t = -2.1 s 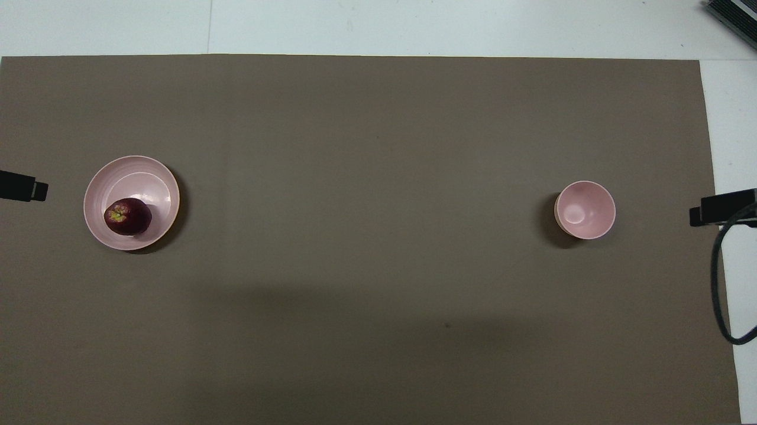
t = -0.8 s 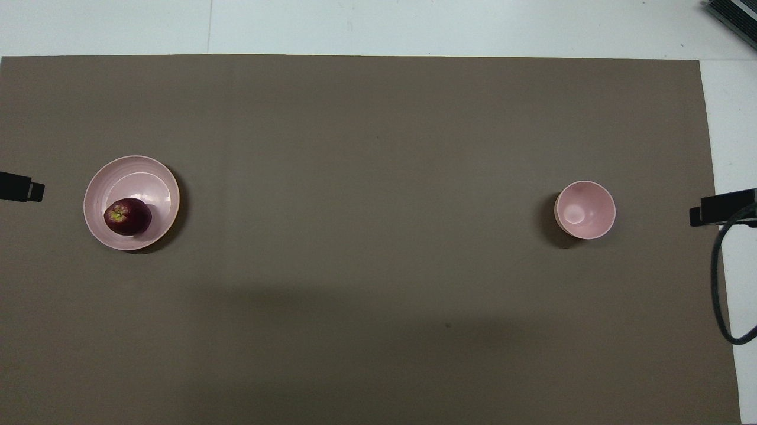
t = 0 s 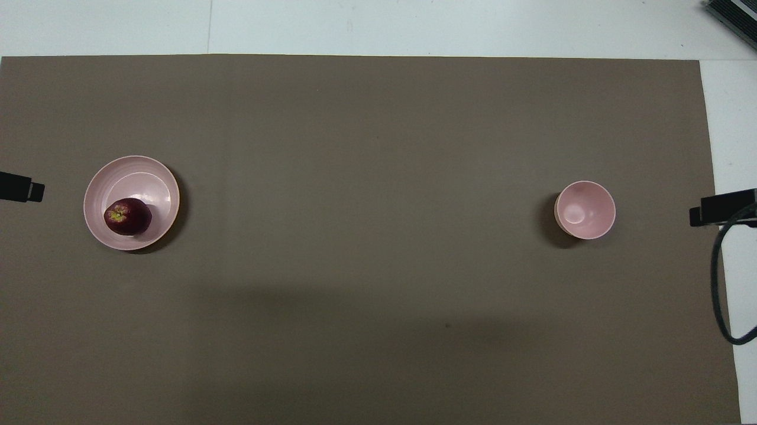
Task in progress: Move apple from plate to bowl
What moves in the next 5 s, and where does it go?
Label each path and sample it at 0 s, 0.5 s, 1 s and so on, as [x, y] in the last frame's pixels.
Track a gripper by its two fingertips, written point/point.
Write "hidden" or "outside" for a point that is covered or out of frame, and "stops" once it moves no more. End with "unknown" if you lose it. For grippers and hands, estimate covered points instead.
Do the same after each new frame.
dark red apple: [128, 216] [128, 216] [128, 216] [128, 216] [128, 216] [128, 216] [128, 216] [128, 216] [128, 216] [126, 209] [147, 185]
robot's left gripper: [35, 192]/outside [35, 192]/outside [35, 192]/outside [37, 209]/outside [26, 213]/outside [32, 210]/outside [87, 203]/[33, 195] [127, 199]/[80, 193] [142, 212]/[99, 205] [137, 211]/[108, 206] [146, 176]/[115, 168]
robot's right gripper: outside/[696, 217] outside/[696, 217] outside/[696, 217] outside/[696, 217] outside/[696, 217] outside/[696, 217] outside/[696, 217] outside/[696, 217] outside/[703, 225] outside/[732, 237] [713, 222]/[649, 215]

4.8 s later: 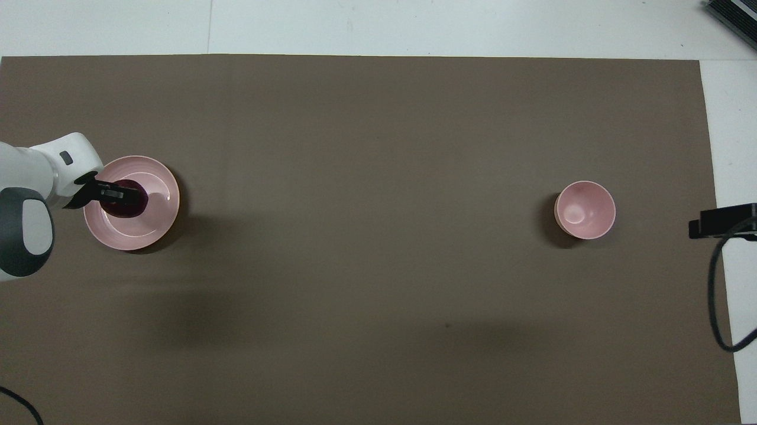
dark red apple: [123, 198] [175, 170] [266, 172] [338, 182] [390, 175] [405, 171] [418, 175] [420, 177] [432, 182] [485, 182] [551, 204]
robot's left gripper: [134, 194]/[104, 188] [185, 164]/[156, 159] [270, 164]/[246, 165] [343, 174]/[320, 178] [397, 163]/[372, 170] [407, 162]/[382, 168] [420, 165]/[394, 171] [424, 168]/[398, 173] [433, 172]/[406, 178] [422, 160]/[384, 169] [368, 156]/[329, 157]
robot's right gripper: outside/[695, 230] [654, 211]/[597, 199] [561, 208]/[522, 172] [495, 186]/[481, 133] [454, 187]/[451, 131] [432, 199]/[429, 143] [419, 205]/[415, 149] [414, 202]/[410, 154] [423, 206]/[416, 159] [481, 205]/[469, 159] [560, 222]/[531, 194]

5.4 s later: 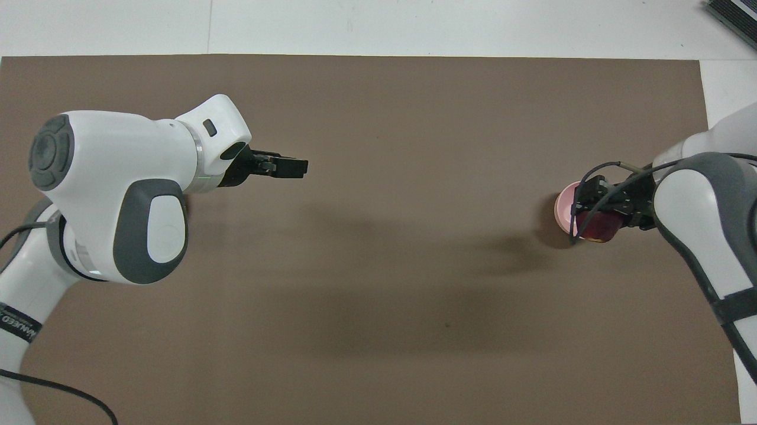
dark red apple: [598, 220] [603, 206] [596, 206] [589, 205] stops
robot's left gripper: [303, 165]/[261, 157] [225, 165]/[178, 154] [133, 163]/[75, 155] [63, 195]/outside [46, 207]/outside [37, 207]/outside stops
robot's right gripper: [606, 225]/[571, 211] [614, 208]/[579, 201] [607, 209]/[573, 202] [601, 206]/[568, 199] [598, 206]/[565, 200] [597, 207]/[565, 201] [597, 207]/[564, 201] [599, 207]/[563, 200] [602, 207]/[562, 200] [622, 200]/[579, 194] [671, 198]/[619, 190]

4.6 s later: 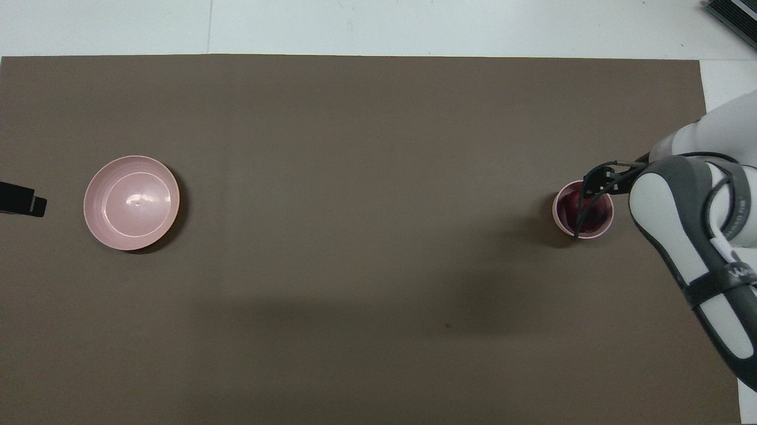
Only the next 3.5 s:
robot's right gripper: [632, 201]/[587, 194] [683, 199]/[629, 191] [743, 218]/[679, 209] outside/[709, 223] outside/[708, 234] outside/[716, 232] outside/[710, 225] outside/[710, 225]

